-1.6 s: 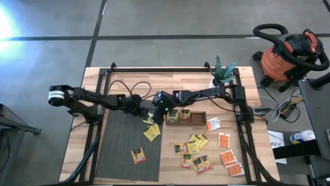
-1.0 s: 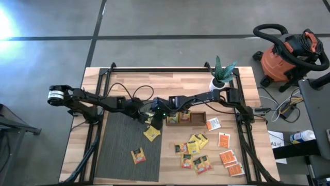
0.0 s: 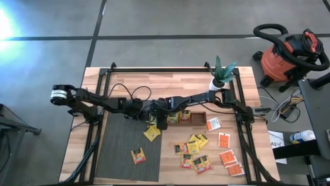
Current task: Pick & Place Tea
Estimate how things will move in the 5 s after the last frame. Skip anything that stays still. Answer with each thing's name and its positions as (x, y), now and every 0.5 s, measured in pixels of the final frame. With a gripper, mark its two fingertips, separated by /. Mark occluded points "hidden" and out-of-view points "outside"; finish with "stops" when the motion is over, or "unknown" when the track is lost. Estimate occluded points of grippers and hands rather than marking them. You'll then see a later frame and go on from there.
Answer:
orange and red tea bag: (138, 156) (138, 154) (139, 152) (139, 151) (139, 151) (139, 151) (140, 151) (140, 151) (141, 151) stops
yellow tea bag: (151, 134) (151, 133) (151, 132) (152, 130) (152, 130) (152, 130) (153, 131) (154, 131) stops
gray placemat: (131, 139) (132, 138) (132, 137) (133, 135) (133, 135) (133, 135) (134, 135) (134, 135) (135, 135) stops

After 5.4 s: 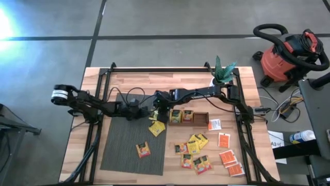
green and yellow tea bag: (155, 116) (156, 116) (156, 116) (154, 116) (153, 115) (153, 115) (153, 114) (154, 114) (155, 111) (161, 101) (167, 96)
robot's left gripper: (148, 115)/(150, 114) (151, 115)/(154, 115) (149, 116)/(152, 116) (147, 115)/(150, 114) (149, 115)/(152, 114) (148, 117)/(151, 117) (148, 117)/(151, 117) (150, 118)/(151, 118) (150, 113)/(150, 113) (154, 101)/(154, 101) (164, 96)/(164, 96)
robot's right gripper: (158, 113)/(159, 110) (160, 116)/(160, 113) (161, 116)/(161, 113) (158, 116)/(159, 113) (158, 117)/(159, 114) (159, 117)/(159, 114) (159, 117)/(159, 114) (159, 117)/(159, 114) (159, 108)/(159, 105) (169, 77)/(171, 74) (191, 58)/(194, 55)

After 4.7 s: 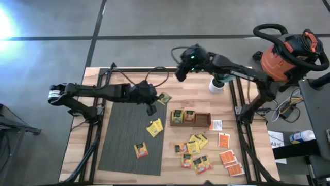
green and yellow tea bag: (164, 98) (169, 95) (170, 95) (170, 95) (174, 97) (179, 99) (179, 108) (177, 113) (174, 115) stops
robot's left gripper: (160, 98)/(160, 98) (165, 95)/(165, 95) (165, 94)/(165, 94) (165, 95)/(165, 95) (165, 94)/(165, 94) (170, 97)/(170, 97) (176, 106)/(176, 106) (173, 110)/(173, 110) (170, 114)/(170, 114) (170, 110)/(170, 110) (170, 109)/(170, 109)
robot's right gripper: (177, 67)/(180, 64) (205, 64)/(207, 61) (218, 78)/(219, 76) (214, 93)/(215, 91) (213, 98)/(213, 96) (210, 101)/(211, 99) stops

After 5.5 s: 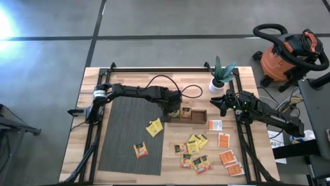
robot's left gripper: (171, 110)/(171, 110) (172, 109)/(172, 111) (174, 106)/(174, 109) (168, 105)/(168, 108) (148, 119)/(149, 121) (138, 132)/(139, 134) (137, 138)/(138, 140) (133, 143)/(134, 145) (134, 144)/(135, 145) (137, 146)/(139, 148) (137, 142)/(139, 144)
robot's right gripper: (210, 101)/(211, 99) (210, 101)/(211, 99) (210, 101)/(211, 99) (210, 101)/(211, 99) (210, 101)/(211, 99) (210, 101)/(211, 99) (210, 101)/(211, 99) (211, 96)/(211, 95) (213, 97)/(211, 96) (202, 111)/(202, 111) (191, 118)/(190, 117)

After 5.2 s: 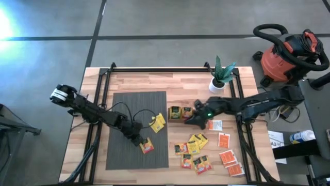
orange and red tea bag: (146, 146) (146, 145) (146, 145) (146, 145) (147, 144) (147, 144) (147, 144) (147, 144) (147, 145) (151, 138) (161, 123)
robot's left gripper: (138, 139)/(140, 141) (140, 139)/(141, 140) (140, 139)/(141, 141) (140, 139)/(141, 141) (140, 139)/(141, 141) (141, 138)/(142, 139) (140, 138)/(142, 140) (141, 140)/(143, 142) (144, 142)/(145, 144) (145, 141)/(145, 141) (155, 124)/(155, 124)
robot's right gripper: (184, 123)/(184, 122) (167, 138)/(168, 136) (154, 146)/(155, 144) (151, 148)/(152, 147) (152, 147)/(153, 147) (153, 149)/(154, 148) (154, 149)/(155, 148) (153, 149)/(155, 148) (153, 149)/(154, 148) (154, 146)/(155, 145) (176, 116)/(178, 115)

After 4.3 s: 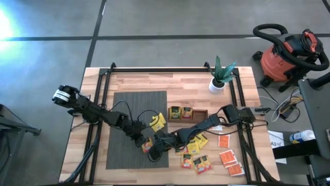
orange and red tea bag: (147, 145) (157, 129) (166, 113) (175, 110) (184, 111) (188, 111) stops
robot's left gripper: (144, 142)/(145, 142) (148, 132)/(148, 132) (168, 113)/(168, 113) (182, 112)/(182, 112) (185, 111)/(185, 111) (185, 109)/(185, 109) (185, 108)/(185, 110) (181, 99)/(181, 101) (159, 109)/(160, 111) (149, 118)/(149, 119) (147, 119)/(148, 120)
robot's right gripper: (153, 148)/(154, 148) (163, 129)/(165, 128) (187, 111)/(189, 110) (203, 113)/(205, 112) (205, 113)/(207, 112) (204, 105)/(206, 104) (204, 101)/(206, 100) (204, 101)/(206, 100) (196, 102)/(198, 101) (185, 105)/(187, 104) (190, 130)/(191, 129)

